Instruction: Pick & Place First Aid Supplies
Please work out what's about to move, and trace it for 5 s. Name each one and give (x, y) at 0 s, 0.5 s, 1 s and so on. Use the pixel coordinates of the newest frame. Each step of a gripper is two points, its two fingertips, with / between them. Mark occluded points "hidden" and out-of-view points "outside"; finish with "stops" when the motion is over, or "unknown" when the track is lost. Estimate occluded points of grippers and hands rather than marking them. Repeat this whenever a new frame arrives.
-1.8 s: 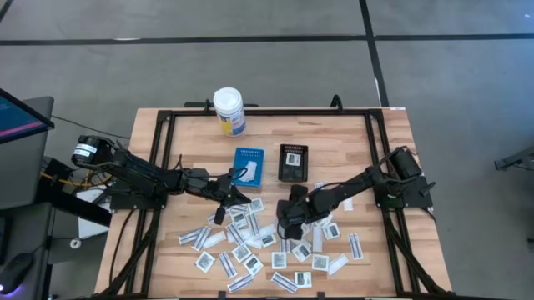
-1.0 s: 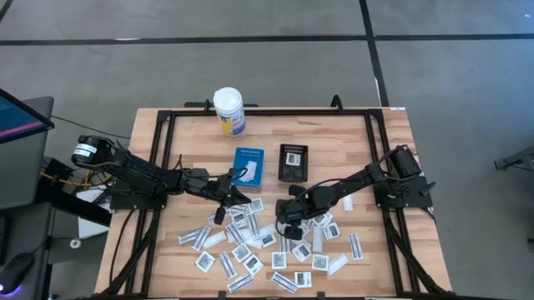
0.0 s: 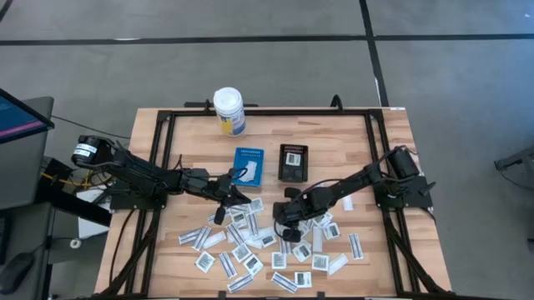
square white wipe packet: (280, 229) (280, 231) (281, 222) (288, 179) (282, 164) (267, 165) (263, 167) (263, 168) (263, 172) (264, 180) (264, 188)
robot's left gripper: (251, 202)/(251, 202) (251, 202)/(251, 202) (251, 202)/(251, 202) (251, 202)/(251, 203) (253, 194)/(253, 194) (261, 177)/(262, 183) (264, 166)/(266, 173) (264, 165)/(265, 169) (264, 171)/(264, 171) (264, 196)/(264, 197) (264, 192)/(264, 193)
robot's right gripper: (282, 221)/(282, 219) (281, 224)/(281, 223) (282, 215)/(282, 215) (291, 174)/(291, 174) (282, 166)/(282, 166) (268, 165)/(268, 165) (266, 165)/(266, 165) (266, 171)/(266, 171) (271, 174)/(272, 169) (268, 196)/(267, 183) (267, 203)/(265, 193)

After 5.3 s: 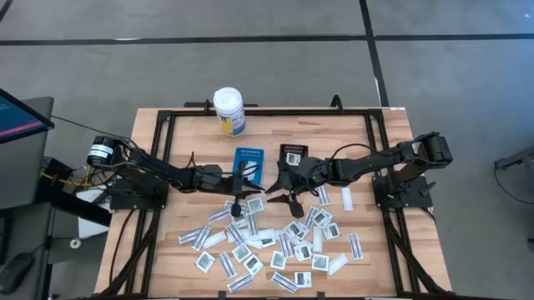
robot's right gripper: (267, 203)/(265, 196) (267, 197)/(266, 196) (271, 206)/(270, 204) (276, 189)/(276, 183) (268, 193)/(268, 180) (268, 187)/(268, 183) (277, 185)/(277, 184) (279, 186)/(279, 183) (270, 189)/(271, 178) (269, 192)/(269, 179) (268, 196)/(267, 187)

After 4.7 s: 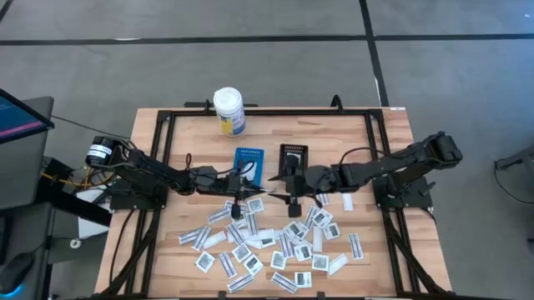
square white wipe packet: (268, 191) (268, 188) (268, 185) (275, 184) (280, 180) (285, 176) (290, 172) stops
robot's left gripper: (266, 191)/(266, 191) (266, 187)/(266, 187) (266, 185)/(266, 185) (265, 183)/(266, 185) (265, 183)/(265, 186) (265, 183)/(265, 186) (264, 194)/(264, 197) (242, 226)/(241, 232) (239, 233)/(238, 239) (243, 220)/(243, 225) (247, 217)/(247, 224)
robot's right gripper: (268, 193)/(268, 180) (268, 191)/(267, 188) (270, 186)/(270, 186) (275, 183)/(275, 183) (295, 161)/(296, 161) (290, 167)/(292, 163) (279, 187)/(280, 183) (272, 218)/(272, 213) (264, 228)/(262, 225) (261, 227)/(259, 225) (259, 226)/(257, 223)

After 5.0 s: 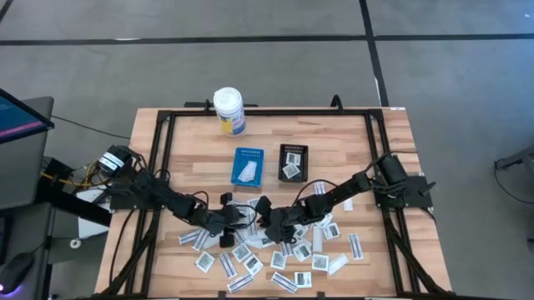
wrapped bandage strip: (253, 225) (254, 224) (255, 222) (255, 218) (252, 170) (245, 173) stops
robot's left gripper: (247, 217)/(247, 224) (251, 214)/(251, 224) (251, 217)/(251, 219) (252, 209)/(252, 209) (248, 163)/(249, 165) (246, 164)/(248, 168) (249, 192)/(249, 198) (227, 203)/(228, 208) (223, 206)/(224, 211) (222, 208)/(223, 212) (224, 212)/(224, 217)

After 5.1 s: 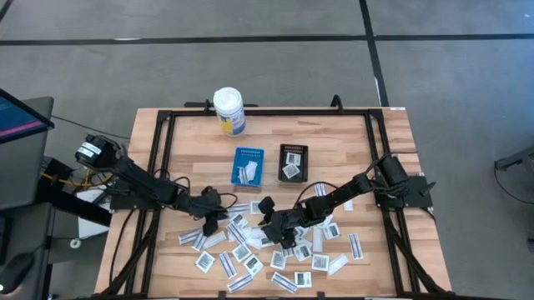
wrapped bandage strip: (220, 216) (222, 216) (224, 212) (237, 187) (247, 165) (248, 166) (251, 171) stops
robot's left gripper: (224, 213)/(225, 217) (226, 215)/(226, 215) (232, 213)/(232, 213) (244, 194)/(244, 194) (249, 155)/(249, 155) (249, 158)/(249, 158) (247, 157)/(250, 160) (256, 190)/(256, 194) (239, 208)/(240, 211) (232, 203)/(234, 206) (229, 205)/(231, 207)
robot's right gripper: (261, 229)/(259, 226) (261, 229)/(259, 226) (261, 229)/(259, 226) (260, 228)/(258, 224) (259, 225)/(257, 222) (258, 222)/(256, 218) (258, 220)/(256, 217) (257, 219)/(255, 215) (256, 219)/(254, 215) (248, 208)/(248, 204) (249, 213)/(248, 209)

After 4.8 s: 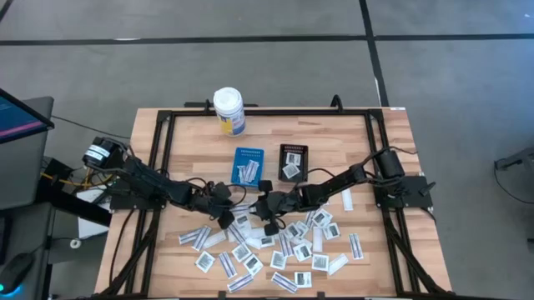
wrapped bandage strip: (239, 208) (239, 208) (239, 208) (239, 208) (239, 208) (239, 208) (239, 205) (239, 205) (238, 205) (236, 199) (228, 196)
robot's left gripper: (231, 204)/(232, 207) (224, 206)/(225, 209) (224, 204)/(226, 206) (227, 205)/(229, 207) (227, 208)/(230, 212) (226, 208)/(229, 212) (226, 203)/(228, 207) (227, 203)/(228, 205) (227, 203)/(227, 203) (235, 191)/(235, 191) (243, 176)/(243, 176)
robot's right gripper: (249, 212)/(248, 208) (248, 213)/(247, 211) (249, 210)/(249, 210) (248, 209)/(248, 209) (248, 208)/(248, 208) (248, 206)/(248, 206) (249, 206)/(249, 206) (248, 206)/(248, 206) (248, 207)/(248, 207) (259, 202)/(259, 202) (259, 196)/(259, 196)

